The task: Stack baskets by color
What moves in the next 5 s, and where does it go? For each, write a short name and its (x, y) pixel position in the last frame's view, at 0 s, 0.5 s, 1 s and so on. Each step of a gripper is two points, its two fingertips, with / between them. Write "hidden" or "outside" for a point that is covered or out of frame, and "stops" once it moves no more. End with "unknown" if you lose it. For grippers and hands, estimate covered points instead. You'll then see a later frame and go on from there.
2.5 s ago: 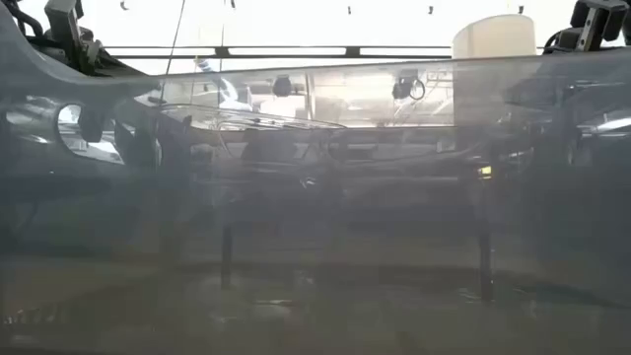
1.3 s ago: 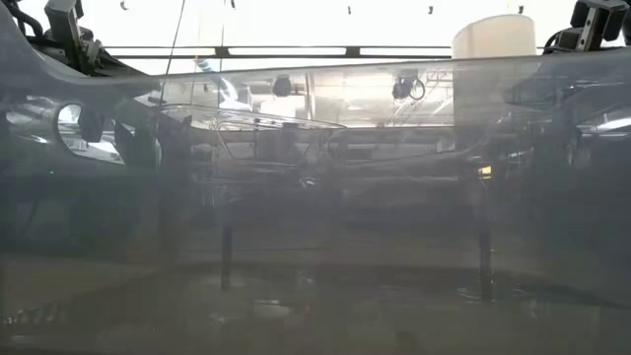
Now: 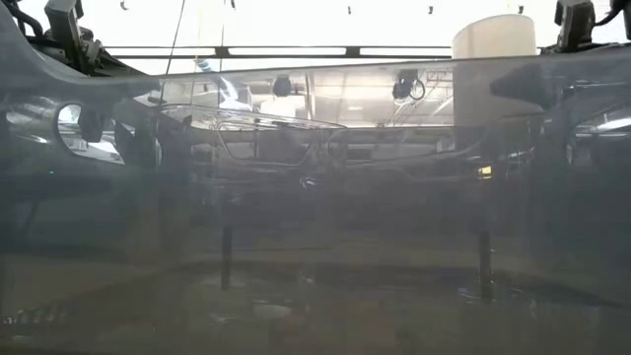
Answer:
clear plastic basket: (432, 187) (432, 187) (432, 187) (432, 187) (432, 187) (432, 187) (432, 187) (432, 187) (419, 154) (396, 97) (374, 41)
robot's right gripper: (487, 91)/(487, 93) (512, 22)/(511, 24) outside (535, 45)/(523, 59) (582, 84)/(527, 104) (591, 141)/(540, 147) (595, 191)/(548, 194) (577, 197)/(551, 198) (560, 196)/(559, 196) (518, 97)/(517, 98) outside

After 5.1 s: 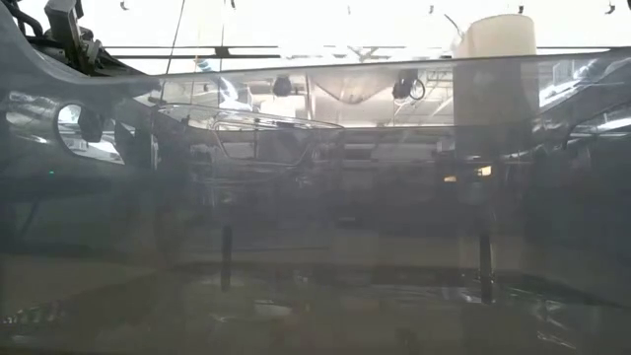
clear plastic basket: (370, 30) (289, 30) (272, 67) (278, 133) (297, 147) (306, 161) stops
clear plastic basket: (251, 187) (251, 187) (254, 187) (269, 187) (296, 187) (306, 186) stops
robot's right gripper: outside outside (289, 19)/(289, 19) (308, 80)/(308, 81) (331, 104)/(330, 105) (365, 83)/(348, 98) (318, 56)/(306, 64) (326, 106)/(328, 110) (321, 146)/(336, 154) (334, 155)/(328, 156) (320, 152)/(306, 145)

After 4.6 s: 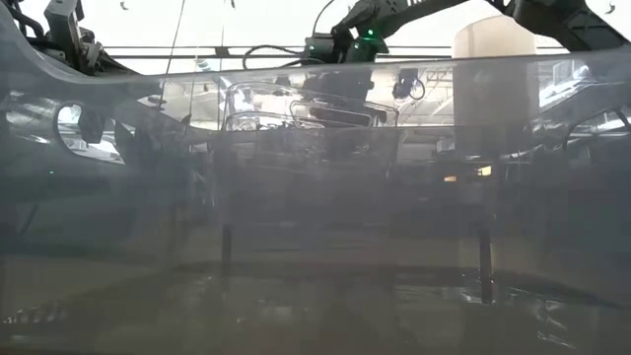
clear plastic basket: (306, 161) (306, 161) (306, 161) (306, 161) (306, 161) (306, 161) (306, 161) (306, 161) (306, 161) (306, 161) (332, 159)
clear plastic basket: (306, 186) (306, 186) (306, 186) (306, 186) (306, 186) (306, 186) (306, 186) (306, 186) (306, 186) (306, 186) (332, 186)
clear plastic basket: (311, 187) (311, 187) (311, 187) (311, 187) (312, 184) (318, 152) (317, 85) (310, 36) (313, 34) (320, 47) (334, 114)
robot's right gripper: (340, 158)/(328, 155) (322, 153)/(307, 146) (327, 181)/(312, 174) (328, 200)/(318, 195) (326, 201)/(325, 200) (330, 163)/(329, 163) (336, 92)/(336, 92) (351, 14)/(350, 14) (372, 10)/(372, 10) (371, 39)/(370, 39) (411, 94)/(410, 94)

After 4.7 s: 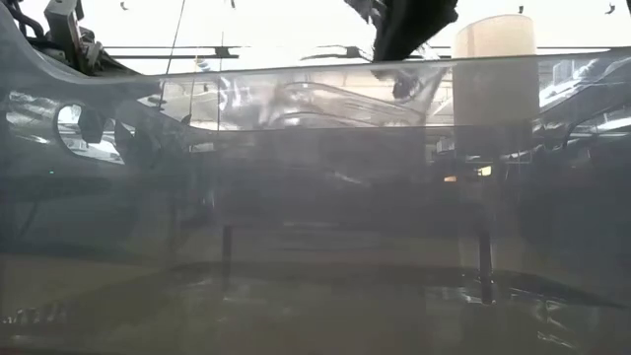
clear plastic basket: (327, 160) (336, 158) stops
clear plastic basket: (327, 186) (336, 186) stops
clear plastic basket: (330, 104) (337, 124) (340, 135) stops
robot's left gripper: (160, 90)/(159, 86) (160, 90)/(159, 86) (160, 90)/(159, 86) (160, 80)/(160, 75) (160, 72)/(160, 70) stops
robot's right gripper: (382, 75)/(381, 75) (421, 92)/(411, 94) (428, 51)/(400, 60) outside outside (593, 56)/(567, 80) (501, 110)/(493, 125) (432, 141)/(432, 147) (414, 184)/(412, 187) (414, 200)/(414, 200) (439, 155)/(439, 155)

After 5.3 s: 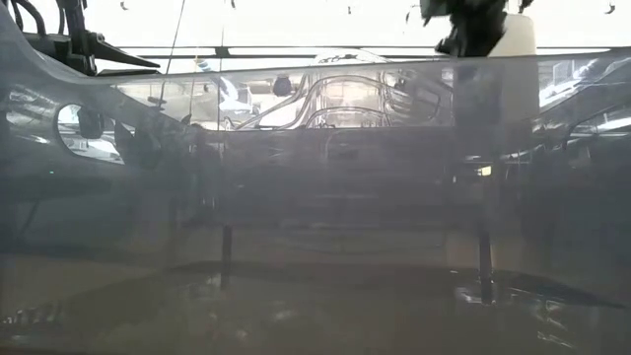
gray translucent plastic basket: (446, 113) (497, 19) hidden (621, 79) (612, 114) (605, 151) (607, 166) (612, 176) stops
robot's right gripper: (463, 85)/(463, 85) outside outside outside outside outside outside outside outside outside outside/(612, 80)

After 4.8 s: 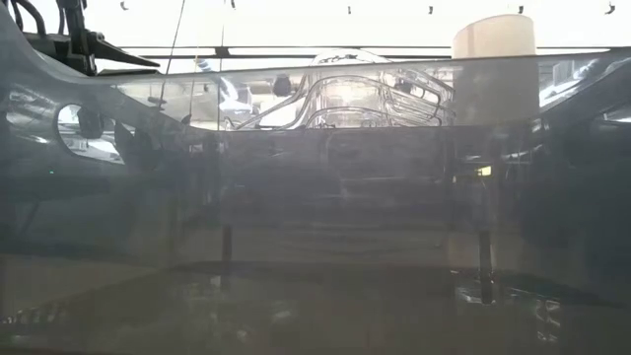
gray translucent plastic basket: (315, 212) (315, 212) (394, 182) (470, 114) (546, 46) (611, 20) (622, 80) (623, 115) (625, 133) stops
gray translucent plastic basket: (613, 177) (613, 177) (613, 177) (616, 177) (619, 177) (621, 177) (623, 178) stops
robot's right gripper: outside outside/(620, 193) outside outside outside outside outside outside outside outside outside

